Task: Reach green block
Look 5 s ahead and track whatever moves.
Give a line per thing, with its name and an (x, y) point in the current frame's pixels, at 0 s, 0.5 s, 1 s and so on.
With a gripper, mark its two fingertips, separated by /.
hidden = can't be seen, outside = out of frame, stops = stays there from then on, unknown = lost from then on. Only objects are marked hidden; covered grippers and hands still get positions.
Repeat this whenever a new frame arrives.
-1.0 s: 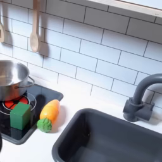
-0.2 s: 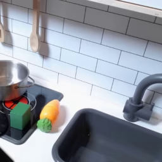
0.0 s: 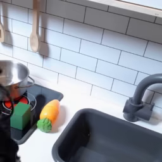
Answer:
gripper: outside outside/(8, 138) outside/(17, 112) outside/(23, 100) (3, 91)/(27, 97) (6, 90)/(29, 96) (6, 93)/(29, 98) (5, 98)/(28, 104) (6, 104)/(28, 110) (11, 110)/(32, 116) (17, 111)/(37, 118)

